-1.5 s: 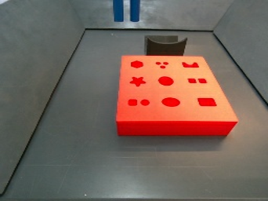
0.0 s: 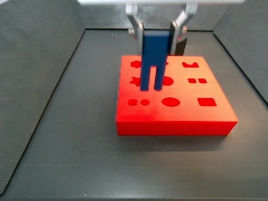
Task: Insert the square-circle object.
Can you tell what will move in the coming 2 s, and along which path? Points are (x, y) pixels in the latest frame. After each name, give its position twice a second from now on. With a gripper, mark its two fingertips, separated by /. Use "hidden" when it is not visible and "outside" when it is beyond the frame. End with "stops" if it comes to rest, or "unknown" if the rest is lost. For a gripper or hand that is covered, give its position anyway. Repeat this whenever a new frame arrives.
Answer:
blue two-pronged peg: (154, 59) (148, 70) (142, 76) (139, 81) (138, 85)
robot gripper: (140, 54)/(172, 55) (135, 67)/(164, 66) (129, 73)/(158, 72) (126, 78)/(154, 77) (126, 81)/(152, 80)

